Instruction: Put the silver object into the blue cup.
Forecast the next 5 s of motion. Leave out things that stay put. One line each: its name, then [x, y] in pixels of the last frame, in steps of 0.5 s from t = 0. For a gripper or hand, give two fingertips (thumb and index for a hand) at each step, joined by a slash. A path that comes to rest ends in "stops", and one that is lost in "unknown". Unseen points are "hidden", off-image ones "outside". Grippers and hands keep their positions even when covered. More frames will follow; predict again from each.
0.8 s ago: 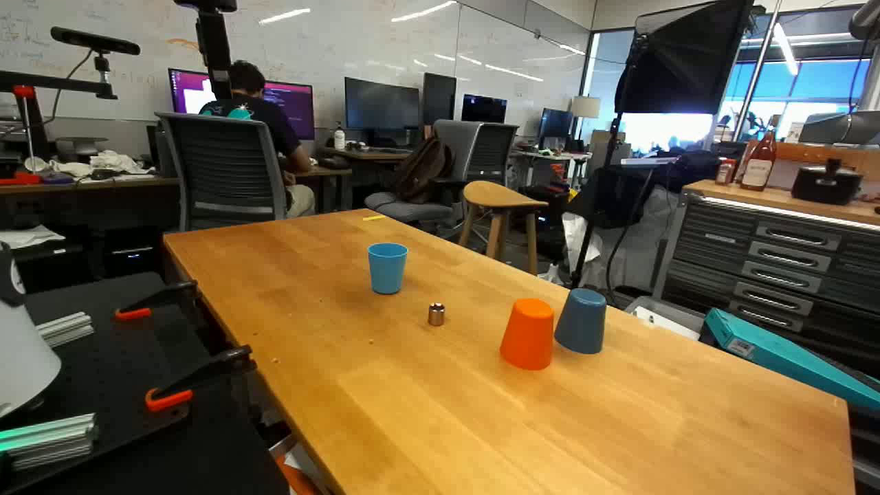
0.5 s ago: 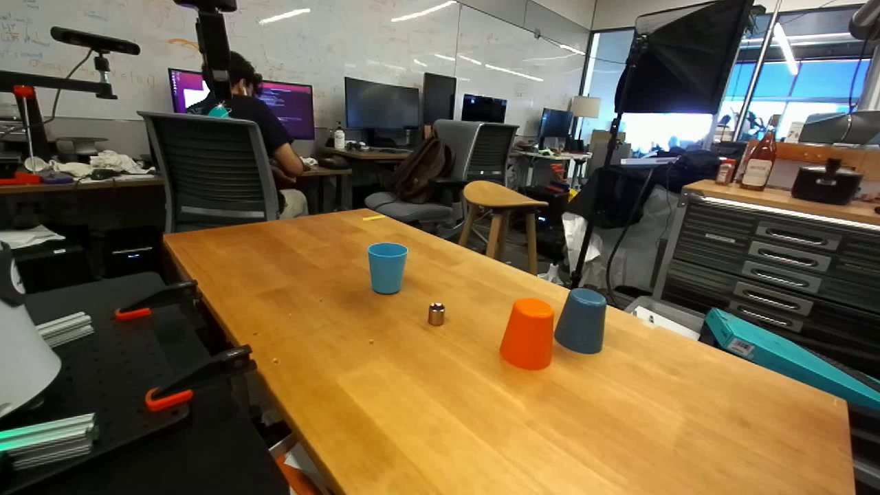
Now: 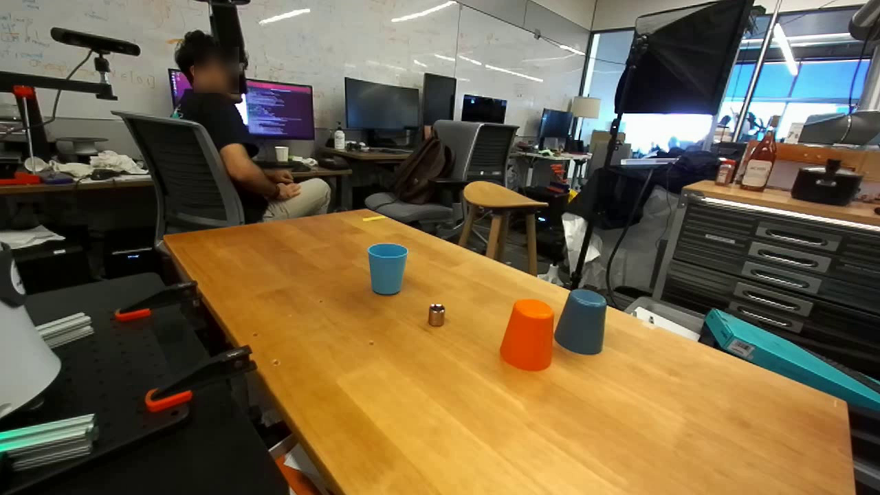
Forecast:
small silver metal cylinder: [436, 313] [436, 313] [436, 313] [436, 313] [436, 313] [436, 313] [436, 313] [436, 313] [439, 299] [420, 277] [398, 253]
human hand on the left: [290, 184]/[300, 191] [280, 201]/[291, 205] [282, 202]/[293, 206] [284, 202]/[295, 206] [284, 202]/[295, 205] [284, 203]/[295, 206] [283, 203]/[294, 207] [283, 203]/[293, 208] [238, 109]/[241, 101] [231, 98]/[231, 89] [230, 102]/[227, 94]
human hand on the right: [283, 176]/[291, 180] [291, 173]/[301, 180] [303, 148]/[312, 149] [288, 123]/[293, 117] [239, 106]/[236, 98] outside outside outside outside outside outside
gripper: [241, 93]/[238, 90] [346, 63]/[352, 61] [353, 107]/[361, 103] [405, 182]/[415, 171] [440, 240]/[450, 225] [446, 290]/[456, 274] [437, 319]/[449, 303] [431, 329]/[442, 316] [436, 315]/[441, 309] [443, 232]/[446, 227] [416, 207]/[418, 202]

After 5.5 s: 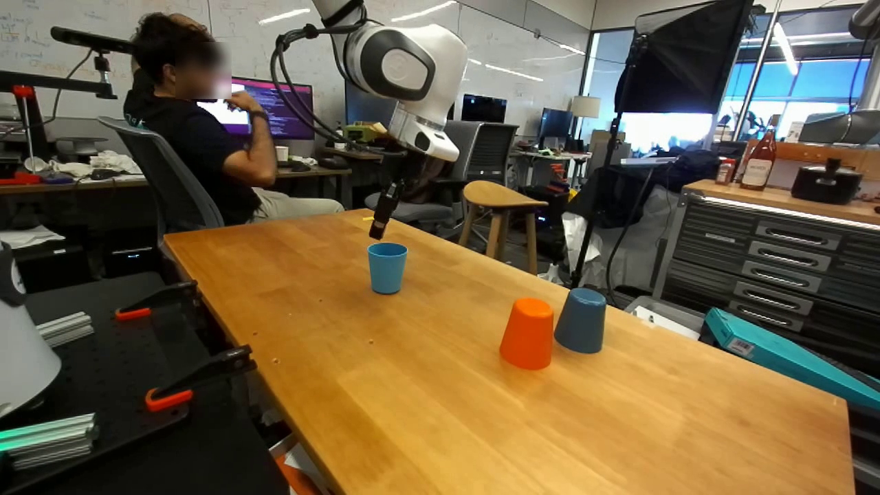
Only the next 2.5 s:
small silver metal cylinder: [377, 231] [380, 240] [384, 248] hidden hidden hidden
human hand on the left: [230, 106]/[224, 99] [247, 145]/[246, 144] [264, 185]/[268, 188] [271, 201]/[276, 206] stops
gripper: [376, 239]/[378, 234] [378, 252]/[380, 246] [382, 258]/[387, 248] [392, 249]/[393, 247] [412, 182]/[410, 181] [420, 94]/[394, 95]

